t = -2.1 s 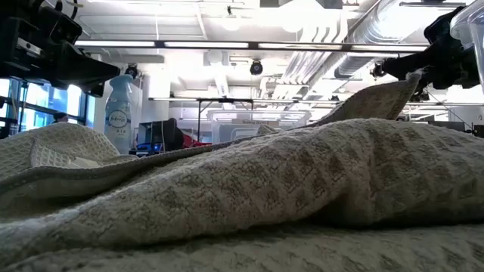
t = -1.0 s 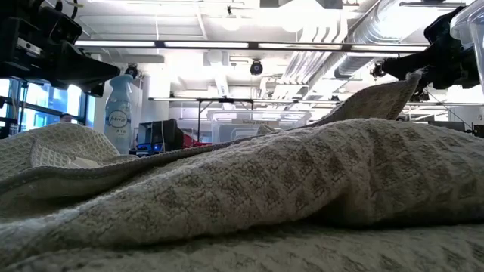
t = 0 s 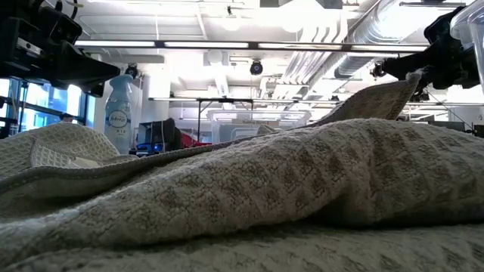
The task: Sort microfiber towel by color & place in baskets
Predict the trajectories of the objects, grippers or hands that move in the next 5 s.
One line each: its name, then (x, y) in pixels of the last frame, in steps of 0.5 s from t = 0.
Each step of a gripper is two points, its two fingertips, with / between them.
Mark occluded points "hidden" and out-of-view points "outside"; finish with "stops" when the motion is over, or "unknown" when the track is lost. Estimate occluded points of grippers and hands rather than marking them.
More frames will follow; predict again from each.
robot's right gripper: (383, 67)/(383, 67) (383, 67)/(383, 67) (379, 69)/(379, 69) (379, 69)/(379, 69) (382, 38)/(382, 38) (379, 40)/(379, 40) (389, 69)/(390, 69) (382, 111)/(397, 112) (378, 153)/(403, 156) (377, 163)/(401, 164) (384, 184)/(403, 183)

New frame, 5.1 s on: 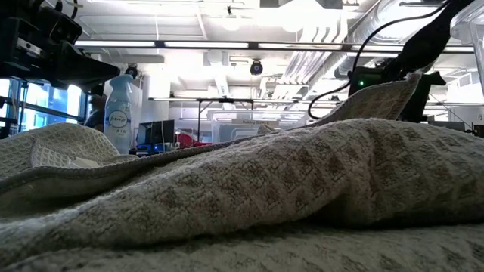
light blue towel: hidden hidden (302, 63) (278, 85) (252, 116) (244, 131) stops
robot's left gripper: (119, 73)/(119, 73) (118, 73)/(118, 73) (118, 73)/(118, 73) (118, 73)/(118, 73) (119, 73)/(119, 73) (119, 73)/(119, 73) (122, 76)/(122, 76) (128, 58)/(128, 58) (180, 43)/(180, 43) (259, 38)/(259, 38) (274, 88)/(283, 82)
robot's right gripper: (386, 183)/(399, 183) (390, 140)/(390, 140) (341, 39)/(341, 39) (276, 42)/(276, 42) (257, 95)/(257, 95) (253, 102)/(262, 104) (279, 74)/(289, 76) (331, 67)/(331, 67) (382, 67)/(382, 67) (404, 71)/(404, 71) (410, 69)/(410, 69)

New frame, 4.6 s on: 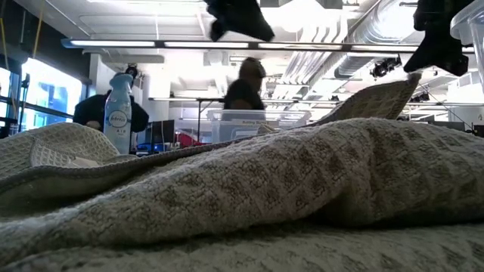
off-white waffle towel: (271, 139) (271, 139) (271, 139) (269, 132) (260, 99) (250, 66) (278, 53) (275, 62) (297, 53) (355, 31) (401, 14)
robot's left gripper: (272, 43)/(272, 43) (267, 97)/(279, 90) (253, 113)/(266, 108) (257, 145)/(269, 144) (263, 64)/(263, 64) outside outside outside outside outside (239, 25)/(241, 18)
robot's right gripper: (405, 70)/(405, 70) (410, 69)/(410, 69) (409, 69)/(409, 69) (409, 70)/(409, 70) (406, 70)/(406, 70) outside/(348, 3) outside outside/(273, 12) (270, 15)/(271, 16) (306, 18)/(306, 18) outside

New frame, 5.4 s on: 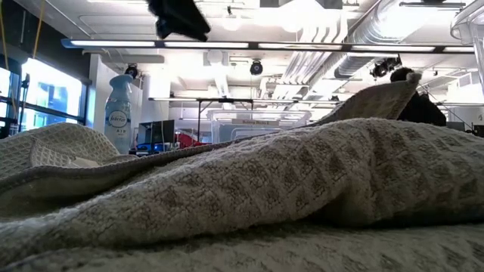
robot's left gripper: (206, 42)/(208, 35) (203, 47)/(206, 40) (205, 45)/(207, 39) (206, 45)/(206, 38) (205, 46)/(205, 39) (187, 37)/(186, 31) (166, 27)/(163, 19) (169, 30)/(167, 21) (210, 41)/(211, 32) (275, 68)/(277, 65) (277, 143)/(281, 144)
robot's right gripper: outside outside outside outside outside outside outside (382, 5)/(382, 6) (361, 56)/(361, 56) (369, 48)/(369, 48) (377, 45)/(377, 45)

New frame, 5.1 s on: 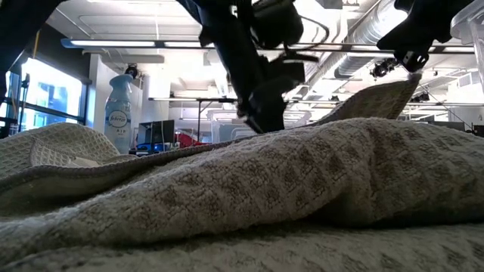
blue and grey towel: hidden (275, 138) (264, 114) (249, 86) (254, 94) (263, 119) (265, 126) stops
robot's left gripper: (277, 152)/(281, 153) (273, 145)/(273, 145) (268, 1)/(268, 1) (253, 7)/(253, 7) (266, 56)/(266, 56) (254, 103)/(254, 103) (250, 109)/(254, 110) (254, 64)/(259, 62) (266, 71)/(266, 71) (240, 78)/(240, 78) (180, 63)/(180, 63)
robot's right gripper: (378, 45)/(378, 45) (378, 44)/(378, 44) (374, 47)/(374, 47) (362, 40)/(362, 40) (353, 59)/(353, 59) (352, 61)/(352, 61) (352, 61)/(352, 61) (354, 65)/(354, 65) (356, 65)/(356, 65) (376, 94)/(376, 94) (408, 122)/(407, 124)

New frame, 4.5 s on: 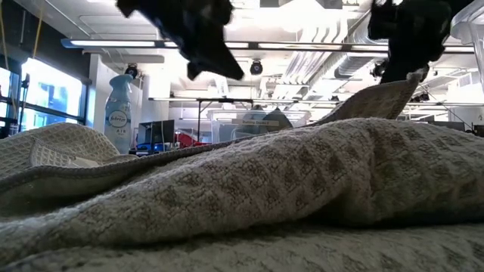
beige towel: hidden hidden hidden hidden (404, 88) (343, 31) (310, 2) hidden hidden hidden hidden
robot's left gripper: (240, 78)/(240, 78) (180, 63)/(180, 63) (168, 64)/(168, 64) (168, 64)/(168, 64) (168, 64)/(168, 64) (168, 64)/(168, 64) (168, 64)/(168, 64) (170, 62)/(170, 62) (174, 54)/(174, 54) stops
robot's right gripper: (376, 94)/(376, 94) (408, 122)/(407, 124) (420, 156)/(415, 153) (418, 146)/(418, 146) (385, 43)/(385, 43) outside outside outside outside outside outside

